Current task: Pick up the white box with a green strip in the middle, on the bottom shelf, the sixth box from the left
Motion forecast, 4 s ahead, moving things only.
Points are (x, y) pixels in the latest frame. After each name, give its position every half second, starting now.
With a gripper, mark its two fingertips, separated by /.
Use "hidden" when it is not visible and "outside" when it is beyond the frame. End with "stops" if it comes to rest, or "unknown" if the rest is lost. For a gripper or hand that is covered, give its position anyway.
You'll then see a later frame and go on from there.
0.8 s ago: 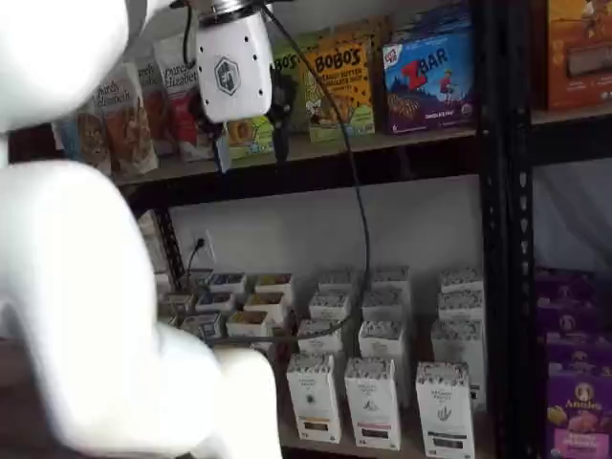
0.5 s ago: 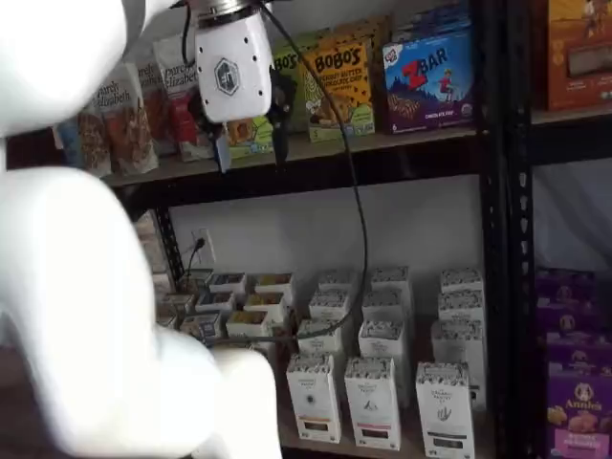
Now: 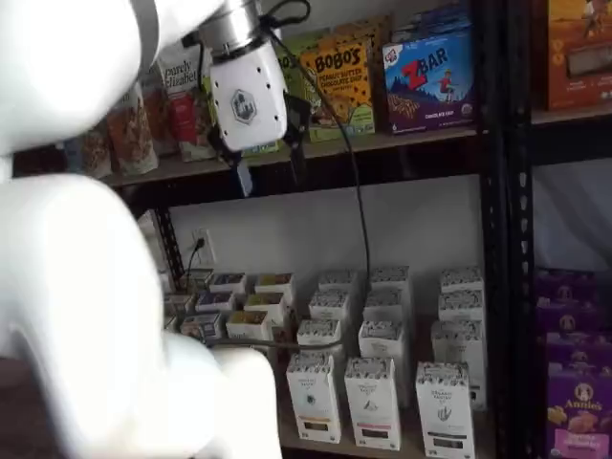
gripper: (249, 188)/(298, 177) (272, 239)/(319, 232) (292, 287)/(337, 282) (310, 323)/(353, 318) (330, 346)/(372, 342) (346, 357)/(387, 355) (356, 361)/(395, 358) (373, 363)/(412, 359) (392, 359)/(430, 356)

